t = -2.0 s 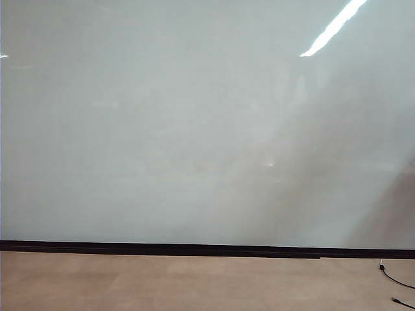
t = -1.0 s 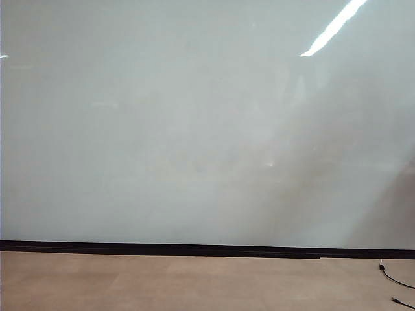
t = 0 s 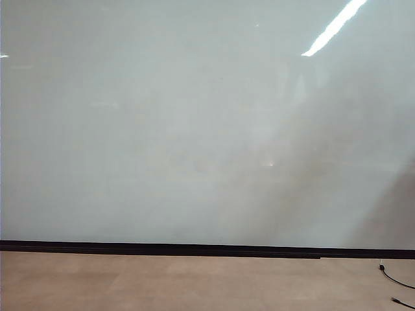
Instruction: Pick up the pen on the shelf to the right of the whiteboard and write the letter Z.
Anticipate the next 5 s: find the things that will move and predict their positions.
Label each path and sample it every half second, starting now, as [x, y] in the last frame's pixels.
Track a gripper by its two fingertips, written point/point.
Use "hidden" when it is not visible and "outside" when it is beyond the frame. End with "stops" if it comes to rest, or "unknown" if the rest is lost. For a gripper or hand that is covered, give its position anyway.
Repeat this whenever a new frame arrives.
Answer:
white marker pen: hidden hidden hidden [342, 90] [261, 66] [215, 58] [210, 50] [205, 42] [206, 43] [207, 41] [213, 41]
robot's right gripper: outside outside outside [352, 85]/[357, 86] [256, 58]/[259, 59] [222, 50]/[226, 51] [217, 30]/[220, 31] [212, 35]/[215, 36] [213, 36]/[217, 37] [216, 35]/[220, 36] [222, 34]/[225, 35]

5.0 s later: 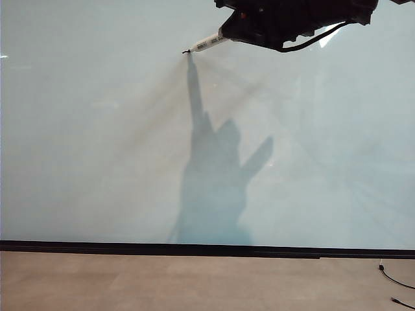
white marker pen: [213, 41] [227, 40] [244, 42] [199, 61] [196, 88] [204, 89] [206, 88] [208, 81] [216, 69] [225, 59] [234, 45]
robot's right gripper: [222, 34]/[225, 35] [237, 33]/[240, 34] [256, 32]/[260, 33] [212, 50]/[215, 51] [201, 77]/[204, 77] [207, 79]/[210, 79] [211, 79]/[214, 79] [214, 72]/[218, 72] [223, 58]/[226, 58] [231, 48]/[234, 48] [240, 33]/[244, 33]

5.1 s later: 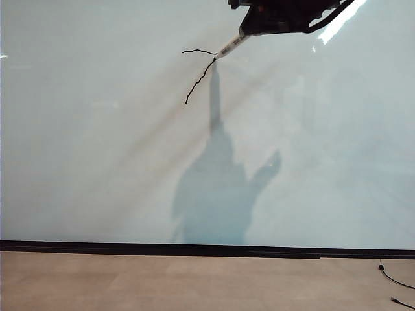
white marker pen: [235, 42] [239, 38] [225, 59] [205, 89] [200, 89] [207, 89] [227, 87] [237, 85] [248, 83] [264, 62] [330, 10]
robot's right gripper: [242, 30]/[245, 30] [246, 24]/[249, 24] [222, 45]/[226, 46] [208, 87]/[212, 87] [204, 83]/[208, 84] [210, 82]/[213, 83] [232, 79]/[236, 79] [240, 78]/[244, 78] [254, 75]/[257, 75] [251, 41]/[255, 41] outside

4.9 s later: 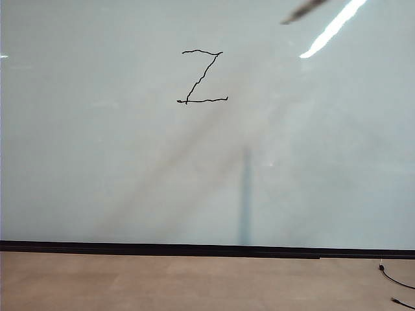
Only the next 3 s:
white marker pen: [314, 3] [382, 32] [407, 63] [414, 76] hidden hidden hidden
robot's right gripper: outside [406, 17]/[410, 18] outside outside outside stops

